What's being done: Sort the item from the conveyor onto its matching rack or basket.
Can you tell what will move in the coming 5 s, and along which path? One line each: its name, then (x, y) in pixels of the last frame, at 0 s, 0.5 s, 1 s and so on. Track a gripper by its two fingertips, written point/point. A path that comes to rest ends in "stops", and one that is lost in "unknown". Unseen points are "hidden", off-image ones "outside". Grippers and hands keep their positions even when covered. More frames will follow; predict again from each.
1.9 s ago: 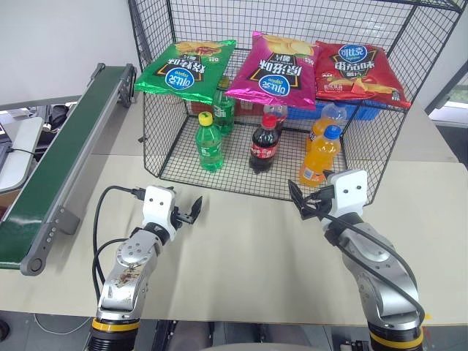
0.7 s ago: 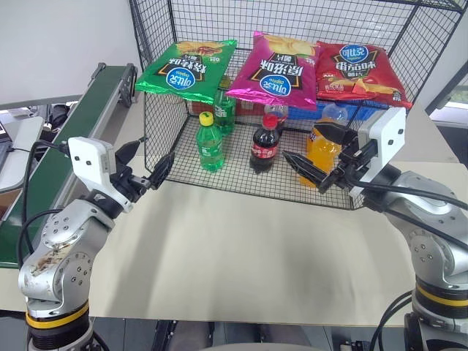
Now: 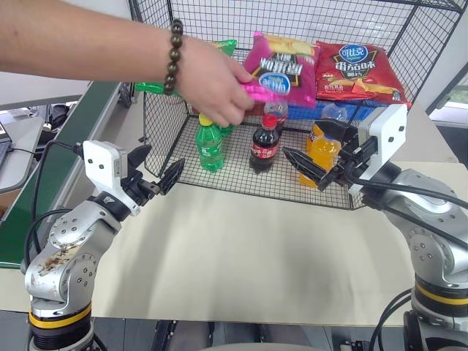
pink chip bag: (279, 69) hidden hidden (89, 94) (78, 113) (61, 142) (43, 173) (31, 186) (75, 123) (161, 101) (219, 81)
left gripper: (151, 146)/(184, 159) (151, 146)/(184, 159) (111, 159)/(147, 164) (72, 172)/(110, 168) (57, 174)/(68, 167) (47, 182)/(51, 172) (36, 190)/(41, 179) (27, 201)/(30, 195) (75, 147)/(80, 139) (156, 123)/(161, 116) (212, 99)/(217, 93)
right gripper: (282, 148)/(314, 121) (281, 145)/(314, 118) (264, 149)/(291, 117) (246, 153)/(269, 116) (227, 159)/(242, 116) (223, 159)/(236, 115) (222, 157)/(236, 114) (222, 156)/(236, 113) (232, 149)/(250, 108) (245, 140)/(267, 102) (255, 133)/(282, 96)

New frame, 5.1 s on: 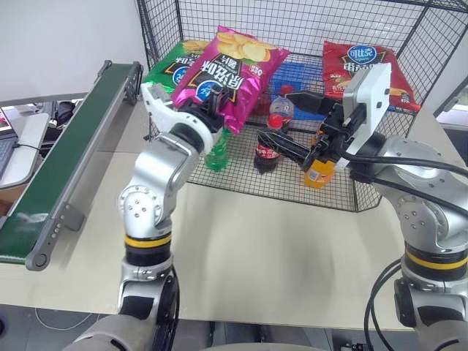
pink chip bag: (229, 77) (240, 67) (242, 61) (241, 60) (241, 59) (234, 57) (227, 56) (254, 50) (275, 56) (252, 60) (254, 59)
left gripper: (222, 94)/(226, 88) (235, 83)/(239, 77) (242, 86)/(256, 61) (236, 101)/(252, 68) (217, 109)/(231, 83) (180, 107)/(202, 105) (144, 104)/(173, 128) (150, 103)/(178, 128) (165, 106)/(189, 130) (166, 104)/(191, 129) (164, 102)/(190, 128)
right gripper: (257, 132)/(284, 95) (259, 129)/(289, 95) (260, 127)/(291, 94) (257, 114)/(289, 81) (252, 100)/(282, 70) (242, 95)/(260, 76) (233, 90)/(239, 81) (263, 78)/(266, 74) (286, 90)/(290, 86) (267, 95)/(272, 91) (267, 108)/(284, 71)

